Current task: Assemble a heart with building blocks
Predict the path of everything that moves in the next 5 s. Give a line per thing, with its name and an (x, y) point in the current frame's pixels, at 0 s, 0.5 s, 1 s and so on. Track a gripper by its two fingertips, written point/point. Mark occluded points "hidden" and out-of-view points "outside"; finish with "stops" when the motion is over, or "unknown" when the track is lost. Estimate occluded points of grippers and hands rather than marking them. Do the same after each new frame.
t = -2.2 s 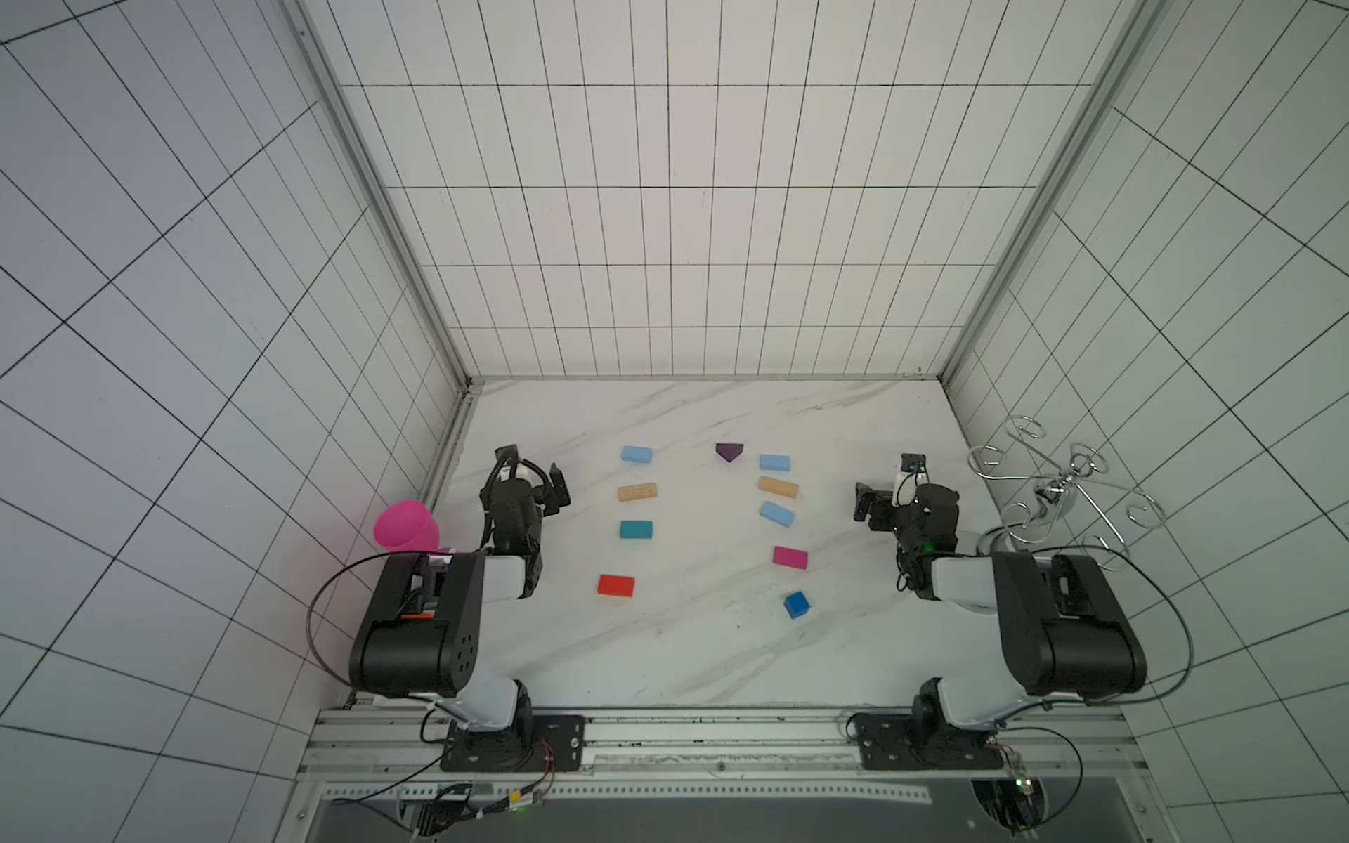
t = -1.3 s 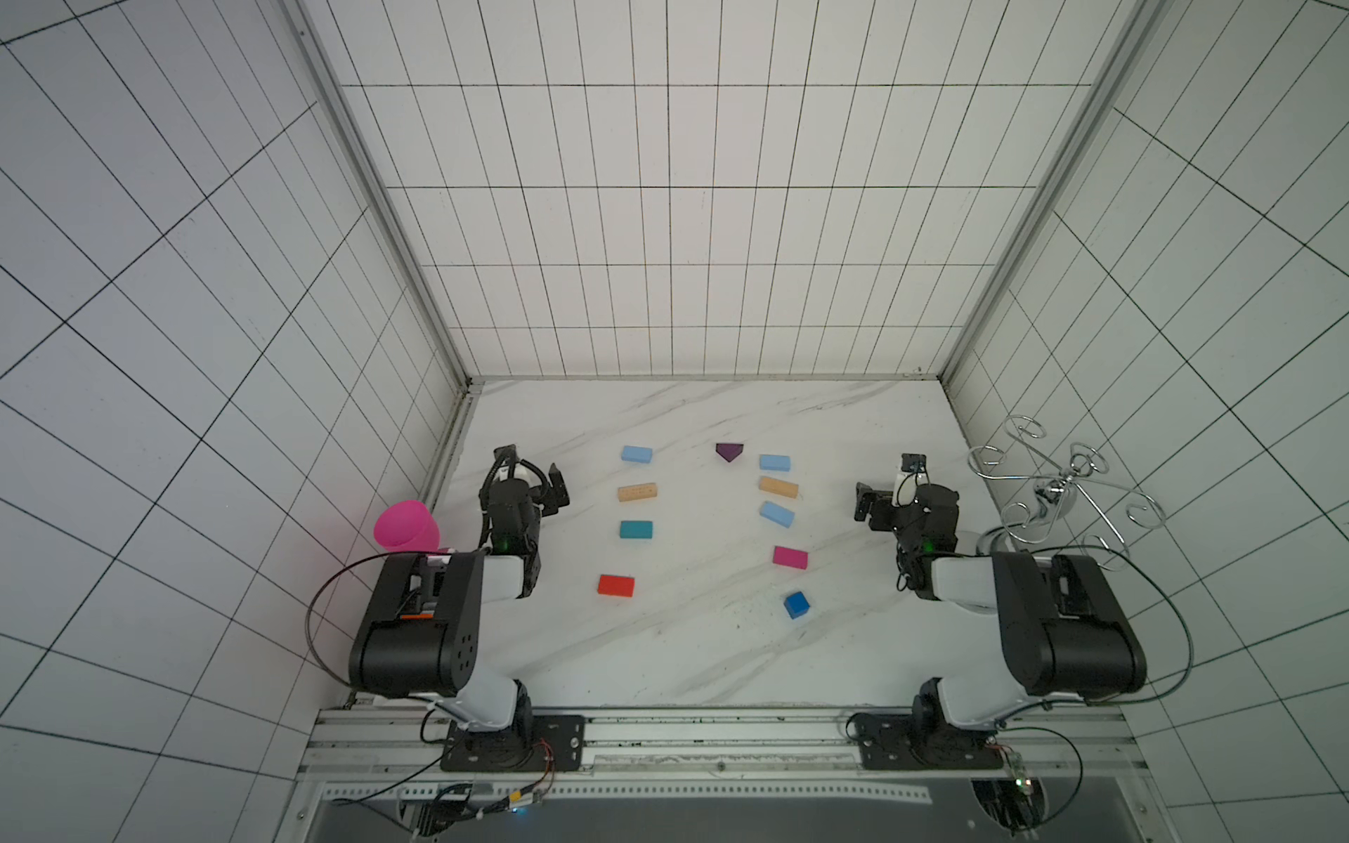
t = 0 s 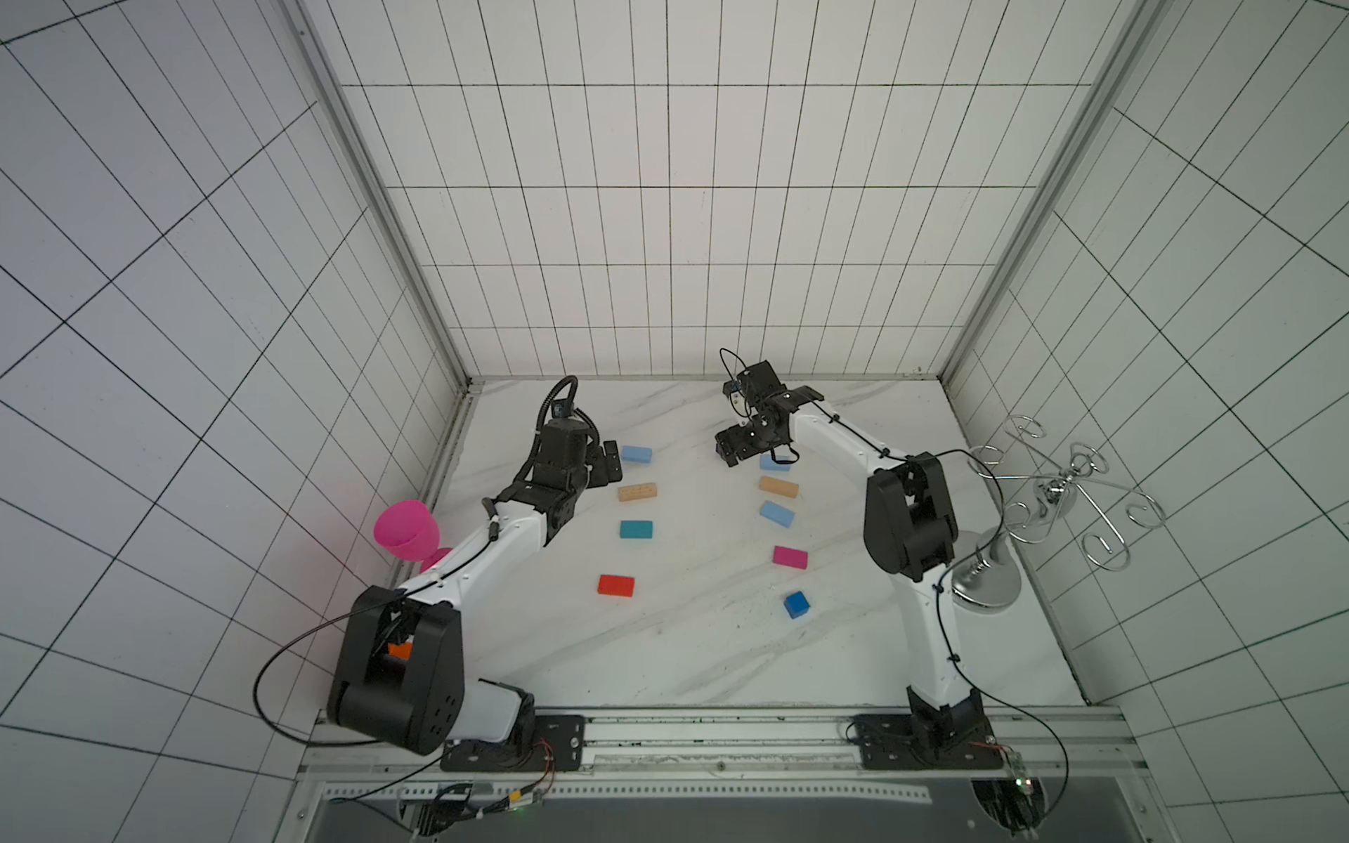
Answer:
robot's left gripper: (561, 458)/(612, 450) (566, 481)/(615, 472) (565, 483)/(614, 474) (564, 484)/(613, 475) (563, 490)/(612, 481) (562, 493)/(611, 484) (562, 495)/(611, 485) (568, 491)/(617, 482) (617, 449)/(662, 449) stops
robot's right gripper: (725, 452)/(762, 437) (718, 453)/(752, 439) (722, 454)/(745, 445) (723, 454)/(741, 446) (715, 457)/(732, 449) (712, 459)/(728, 451) (700, 465)/(736, 447) (706, 459)/(744, 441) (784, 447)/(831, 450) (776, 471)/(821, 474) (757, 462)/(798, 463)

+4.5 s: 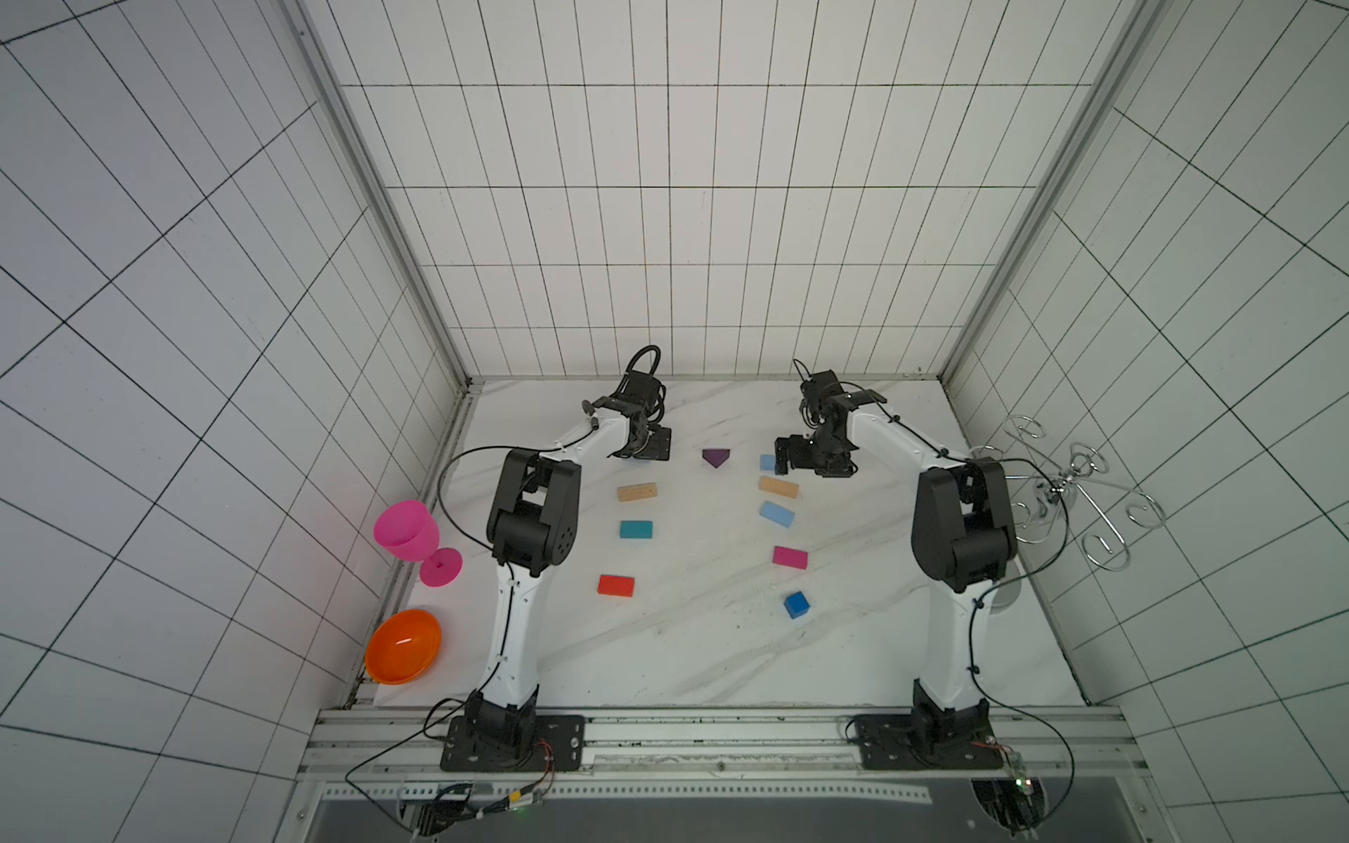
robot's left gripper: (619, 448)/(662, 451) (619, 450)/(659, 453) (615, 454)/(653, 456) (621, 454)/(654, 455) (630, 455)/(654, 457) (652, 472)/(675, 479) (683, 468)/(704, 479) (688, 468)/(710, 480) stops
robot's right gripper: (776, 471)/(821, 474) (757, 462)/(798, 463) (755, 464)/(792, 464) (761, 465)/(790, 465) (763, 468)/(790, 466) (778, 469)/(806, 465) (782, 482)/(809, 477) stops

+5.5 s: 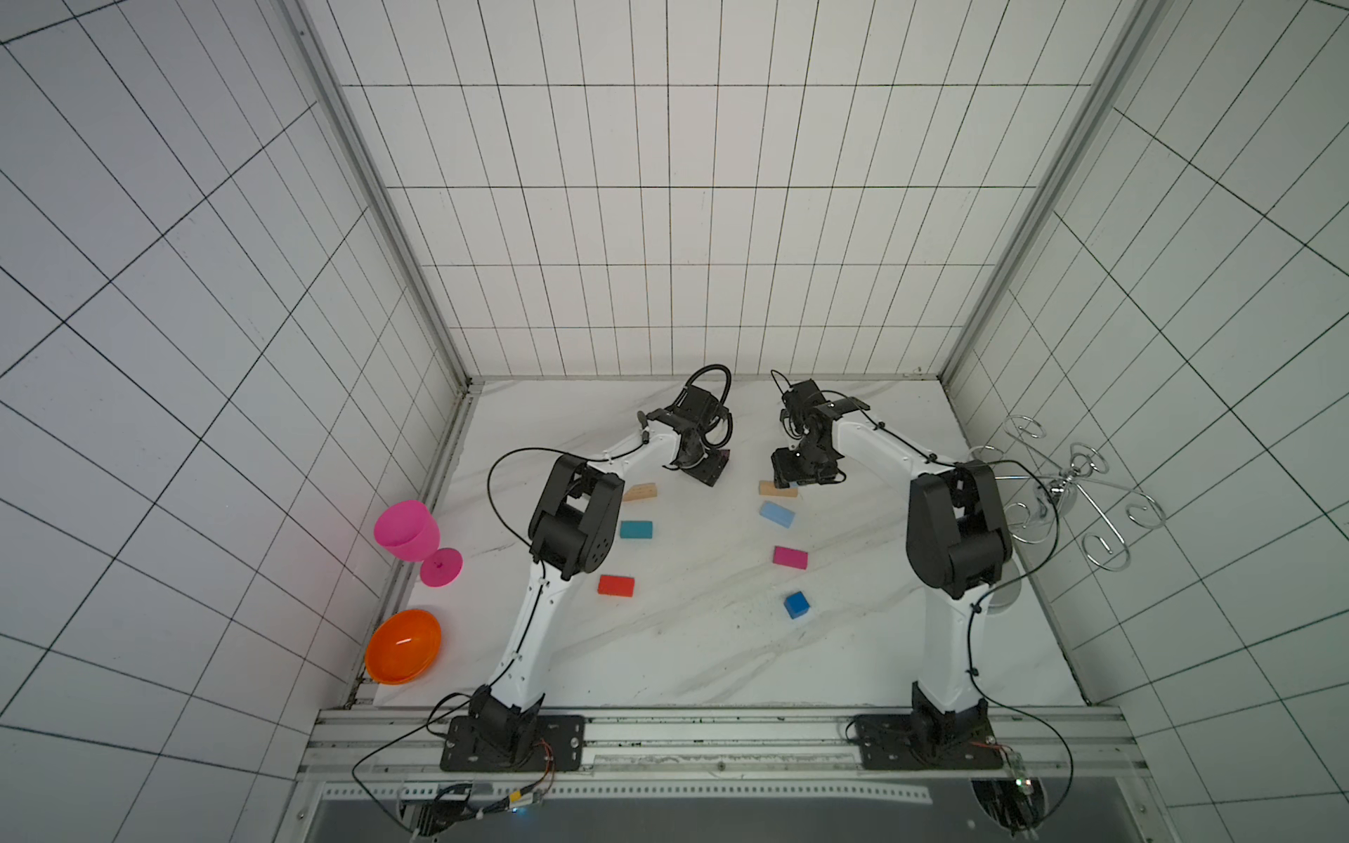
light blue block: (790, 476) (790, 476) hidden hidden hidden hidden (733, 468) stops
robot's left gripper: (691, 460)/(720, 476) (680, 449)/(718, 467) (624, 445)/(668, 451) (609, 454)/(653, 454) (609, 457)/(654, 457) (609, 457)/(653, 457) (609, 460)/(653, 460) (607, 461)/(646, 474) (620, 471)/(656, 489) (620, 490)/(653, 508) (620, 486)/(651, 503)
robot's right gripper: (777, 484)/(805, 481) (777, 482)/(805, 478) (738, 483)/(762, 472) (729, 478)/(752, 466) (725, 476)/(748, 464) (722, 477)/(749, 464) (719, 480)/(756, 462) (763, 460)/(795, 442) (778, 495)/(804, 474) (779, 502)/(802, 479) (778, 506)/(800, 484)

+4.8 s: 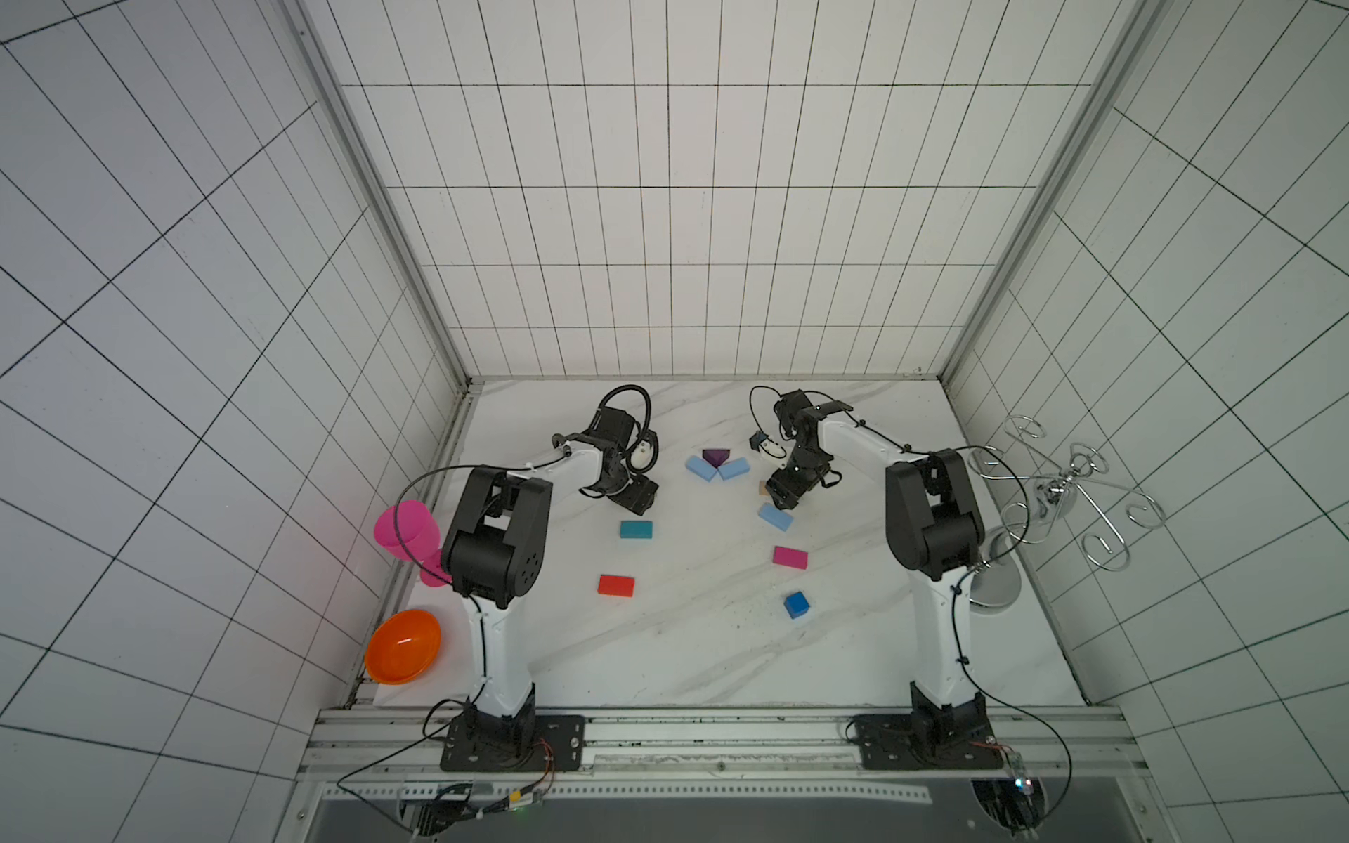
robot's left gripper: (619, 487)/(651, 505) (627, 487)/(649, 499) (633, 490)/(646, 497) (650, 499)/(658, 504) (675, 490)/(683, 495) (681, 494)/(689, 499) (680, 491)/(688, 496) stops
robot's right gripper: (778, 507)/(801, 484) (779, 505)/(796, 488) (781, 501)/(788, 493) (783, 506)/(791, 499) (784, 493)/(793, 487) (782, 497)/(792, 491) (773, 510)/(782, 504) stops

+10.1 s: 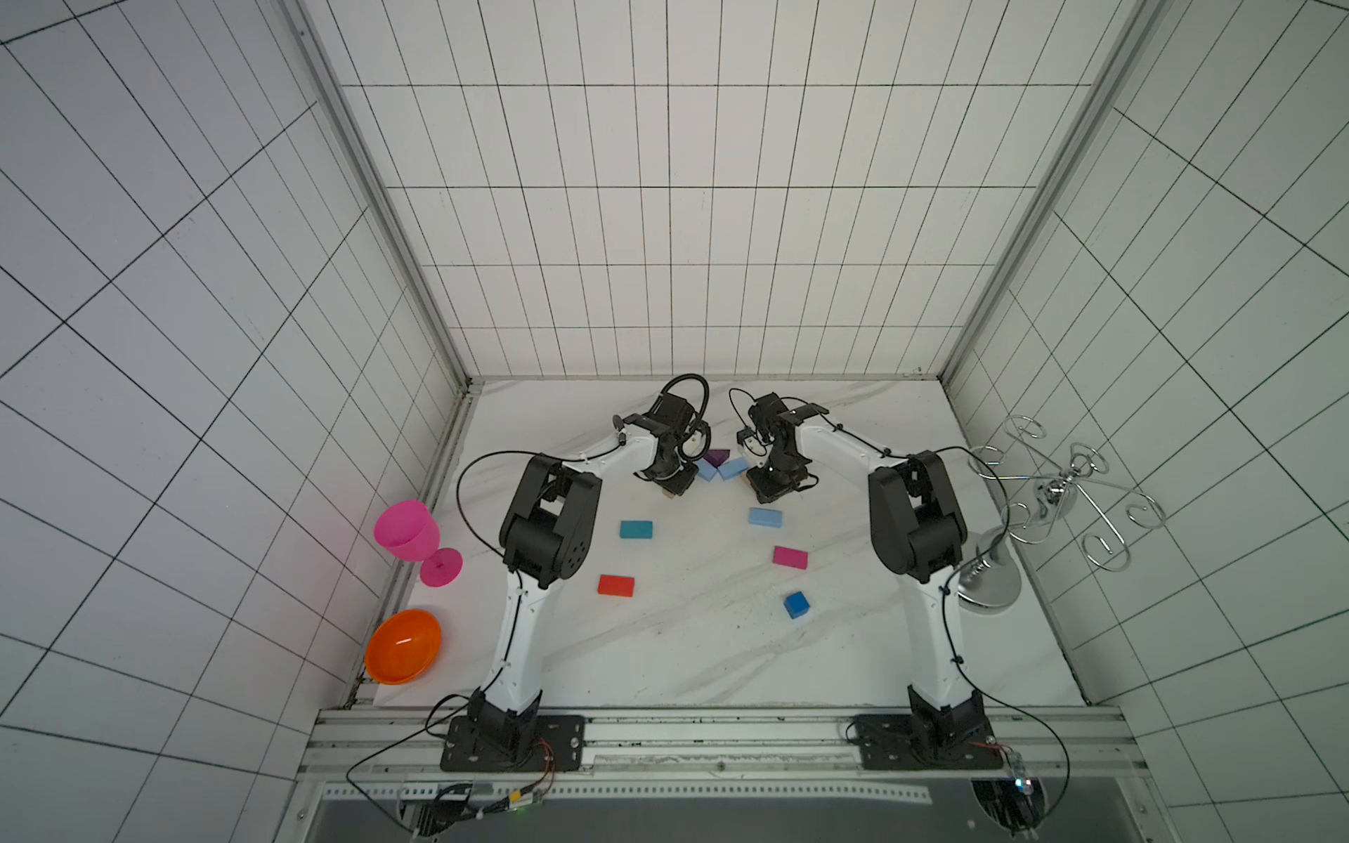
teal block: (637, 529) (637, 529) (637, 529) (637, 529) (637, 529) (637, 529) (637, 529) (637, 529) (631, 535) (643, 543) (672, 527)
robot's left gripper: (677, 481)/(685, 487) (677, 480)/(686, 486) (668, 475)/(695, 492) (637, 456)/(669, 474) (591, 497)/(630, 481) (600, 545)/(630, 516) (614, 547)/(642, 517) (626, 548)/(651, 523) (628, 544)/(641, 533) (640, 554)/(652, 547) (675, 532)/(687, 526)
robot's right gripper: (761, 501)/(770, 495) (760, 500)/(769, 495) (746, 507)/(780, 490) (746, 500)/(782, 479) (774, 517)/(790, 493) (763, 531)/(776, 498) (763, 540)/(775, 508) (763, 542)/(774, 512) (767, 542)/(772, 531) (761, 525)/(772, 518) (797, 521)/(811, 522)

